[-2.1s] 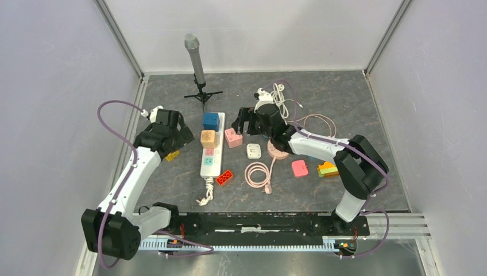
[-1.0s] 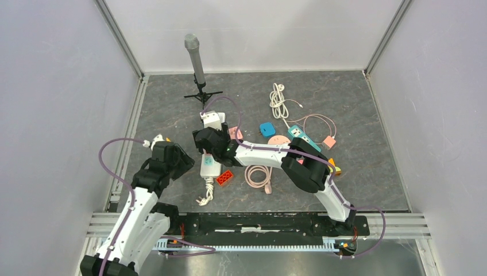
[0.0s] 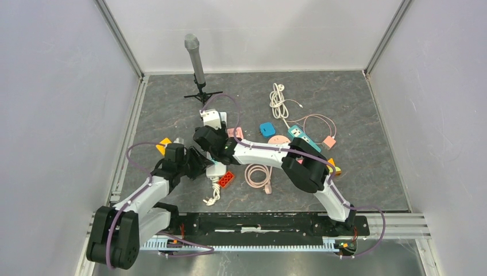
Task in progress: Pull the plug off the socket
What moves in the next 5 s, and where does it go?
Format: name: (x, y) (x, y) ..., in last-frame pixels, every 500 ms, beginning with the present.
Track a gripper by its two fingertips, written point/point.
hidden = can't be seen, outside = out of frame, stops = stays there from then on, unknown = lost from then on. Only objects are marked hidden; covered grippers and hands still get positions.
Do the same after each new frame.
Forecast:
tan cube plug: hidden hidden hidden hidden hidden (207, 118) (229, 115) (247, 116) (247, 118) (247, 116) (248, 112)
robot's left gripper: (206, 169)/(213, 163) (204, 171)/(209, 167) (209, 169)/(213, 164) (210, 168)/(214, 164) (211, 167)/(214, 164) (211, 168)/(214, 164) (208, 170)/(214, 162) (204, 163)/(215, 152) stops
robot's right gripper: (205, 139)/(220, 135) (207, 141)/(221, 137) (209, 140)/(223, 137) (209, 139)/(223, 135) (210, 140)/(223, 135) (205, 130)/(219, 126) (222, 121)/(236, 117) (245, 115)/(257, 114) (241, 123)/(253, 123) (244, 115)/(261, 115) (227, 111)/(245, 108)

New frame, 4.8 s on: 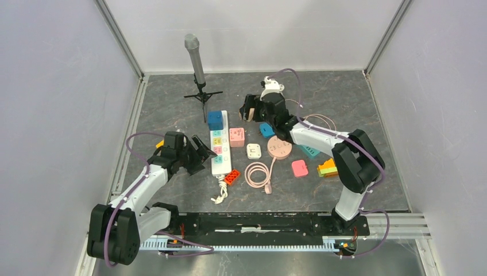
dark blue cube plug: (215, 120) (215, 120) hidden hidden hidden hidden hidden hidden hidden (208, 108) (215, 111)
robot's left gripper: (204, 166)/(216, 155) (204, 166)/(213, 157) (207, 169)/(215, 160) (209, 165)/(217, 155) (212, 157)/(216, 152) (212, 157)/(216, 153) (212, 156)/(215, 153) (213, 156)/(215, 153) (214, 155)/(216, 153) (215, 155)/(217, 152) (206, 156)/(214, 147)
robot's right gripper: (241, 110)/(259, 109) (207, 117)/(226, 112) (206, 121)/(223, 115) (207, 122)/(220, 118) (207, 126)/(222, 122) (207, 126)/(220, 122) (207, 125)/(220, 121) (208, 126)/(221, 121) (211, 125)/(224, 121) (204, 113)/(218, 109) (207, 116)/(220, 111)

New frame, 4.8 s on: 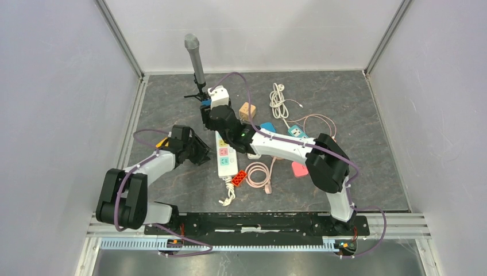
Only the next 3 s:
dark blue cube plug: (209, 108) (226, 117) (204, 163) (200, 182) (194, 182) (192, 177) (192, 177)
robot's left gripper: (210, 157)/(215, 152) (177, 148)/(194, 135) (154, 141)/(174, 129) (157, 141)/(177, 130) (159, 140)/(180, 130) (158, 140)/(179, 131) (137, 133)/(162, 127)
robot's right gripper: (204, 115)/(218, 110) (221, 124)/(235, 119) (203, 170)/(211, 159) (202, 192)/(208, 181) (197, 187)/(208, 172) (227, 153)/(245, 139) (327, 115)/(358, 117)

